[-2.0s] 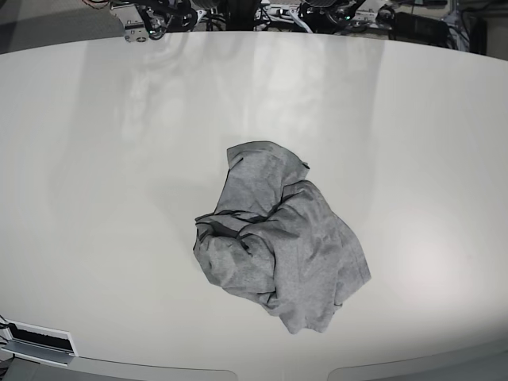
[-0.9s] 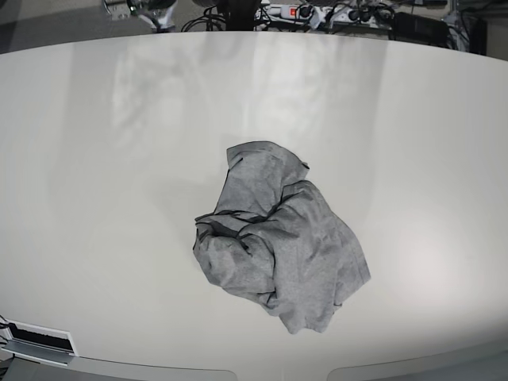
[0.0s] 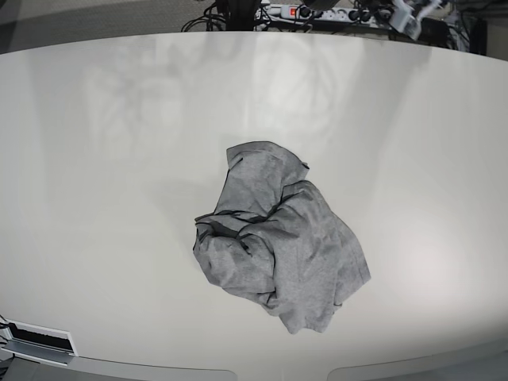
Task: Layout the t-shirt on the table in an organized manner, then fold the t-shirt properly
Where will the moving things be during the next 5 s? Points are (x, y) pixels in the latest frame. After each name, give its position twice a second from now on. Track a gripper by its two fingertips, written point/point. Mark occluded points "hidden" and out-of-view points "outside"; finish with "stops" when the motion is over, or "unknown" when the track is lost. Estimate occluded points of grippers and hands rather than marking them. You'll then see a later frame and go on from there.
grey t-shirt: (280, 240) (280, 240) (280, 240) (280, 240) (280, 240) (277, 220) (269, 176) (270, 148) stops
robot's left gripper: outside (402, 89)/(402, 89) (415, 135)/(414, 134) (398, 166)/(393, 163) (410, 179)/(390, 165) (423, 183)/(403, 168) (418, 179)/(399, 163) (407, 174)/(389, 157) stops
robot's right gripper: outside (170, 58)/(169, 59) (211, 141)/(207, 145) (255, 167)/(231, 182) (265, 165)/(264, 166) (226, 190)/(224, 192) (271, 112)/(269, 114) (323, 84)/(302, 126) (297, 124)/(276, 158) (290, 166)/(290, 167) (276, 146)/(268, 158)

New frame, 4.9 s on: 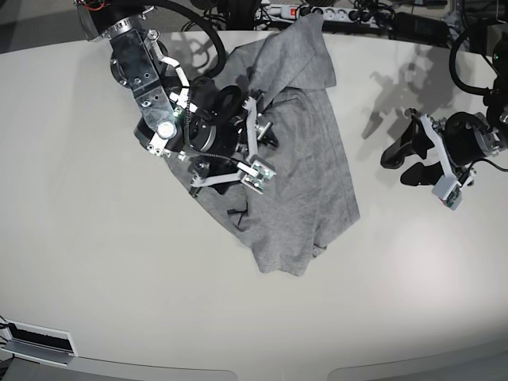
grey t-shirt: (270, 148) (271, 148) (252, 165) (239, 163) (226, 161) (226, 161) (226, 161) (225, 161) (224, 161) (220, 159) (212, 156)
robot's right gripper: (282, 143)/(263, 170) (287, 196)/(285, 199) (153, 263)/(149, 264) (119, 245)/(82, 253) (227, 193)/(198, 219) (211, 182)/(189, 197) (203, 188)/(181, 201) (186, 208)/(184, 210) (143, 171)/(140, 174) (70, 160)/(67, 162) (51, 117)/(49, 119)

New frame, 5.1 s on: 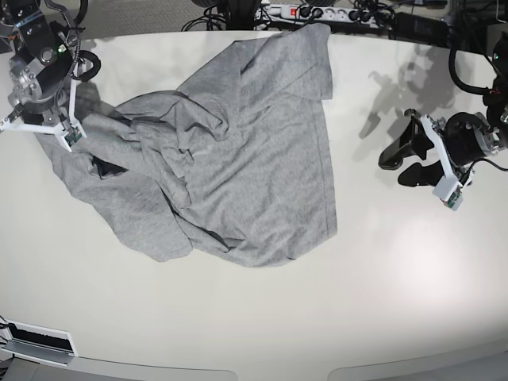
grey t-shirt: (210, 156) (210, 156) (210, 156) (212, 156) (215, 156) (228, 155) (278, 151) (291, 153) (294, 156) stops
robot's left gripper: (404, 171)/(387, 154) (328, 131)/(314, 106) (323, 126)/(300, 114) (319, 121)/(294, 119) (304, 117)/(302, 116) (368, 153)/(367, 153) (437, 175)/(436, 175) (457, 176)/(456, 176) stops
robot's right gripper: (43, 113)/(41, 115) (46, 108)/(43, 110) (46, 109)/(44, 111) (49, 110)/(46, 113) (54, 116)/(51, 118) (54, 127)/(52, 129) (72, 98)/(70, 101) (64, 101)/(44, 123) (70, 125)/(45, 146) (90, 114)/(63, 138) (155, 128)/(127, 162)

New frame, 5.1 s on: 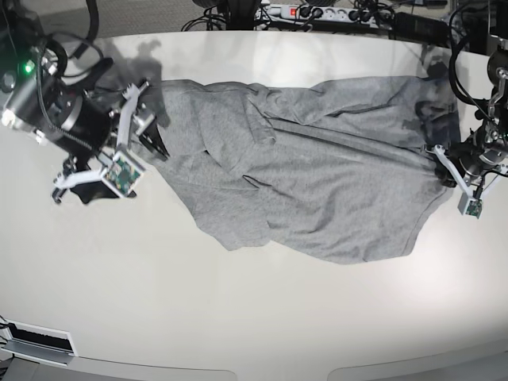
grey t-shirt: (292, 159) (292, 159) (292, 159) (290, 160) (283, 164) (275, 173) (273, 176) (272, 176) (272, 176) (272, 176) (270, 172)
robot's right gripper: (165, 151)/(136, 184) (219, 169)/(194, 193) (217, 174)/(199, 187) (205, 163)/(200, 167) (181, 220)/(179, 221) (100, 274)/(98, 275) (109, 261)/(92, 269) (210, 170)/(186, 195) (216, 146)/(194, 165) (204, 149)/(203, 150) (170, 101)/(170, 102)

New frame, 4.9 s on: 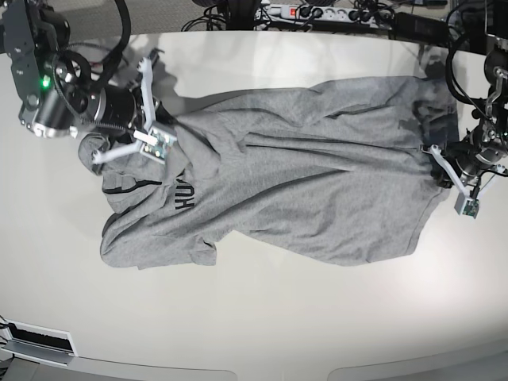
grey t-shirt: (271, 174) (266, 165) (262, 156) stops
robot's left gripper: (449, 179)/(448, 179) (448, 179)/(447, 179) (466, 185)/(443, 174) (467, 170)/(443, 155) (442, 144)/(423, 124) stops
robot's right gripper: (180, 124)/(180, 125) (132, 41)/(131, 42) (128, 30)/(114, 53) (165, 61)/(148, 85) (168, 74)/(143, 100) (161, 82)/(160, 83) (181, 54)/(158, 88) (193, 81)/(167, 118) (180, 83)/(153, 114) (194, 64)/(171, 98) (200, 51)/(185, 76)

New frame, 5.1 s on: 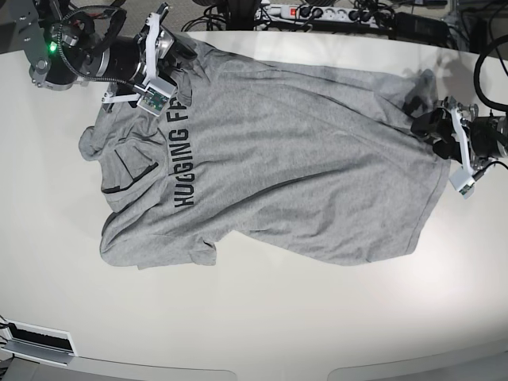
grey t-shirt: (262, 156) (262, 156) (262, 156) (262, 156) (262, 156) (262, 156) (262, 156) (261, 149) (259, 133) (258, 109) (258, 89)
robot's left gripper: (440, 144)/(420, 124) (440, 144)/(421, 124) (439, 118)/(425, 99) (436, 65)/(422, 39) (452, 102)/(437, 72) (438, 92)/(427, 63) (428, 71)/(428, 70) (432, 61)/(432, 60) (452, 40)/(452, 38) outside outside
robot's right gripper: (200, 51)/(185, 76) (197, 62)/(196, 64) (201, 67)/(200, 69) (200, 67)/(199, 69) (201, 67)/(199, 69) (201, 67)/(199, 69) (201, 67)/(199, 69) (180, 79)/(179, 82) (111, 55)/(110, 58) outside outside

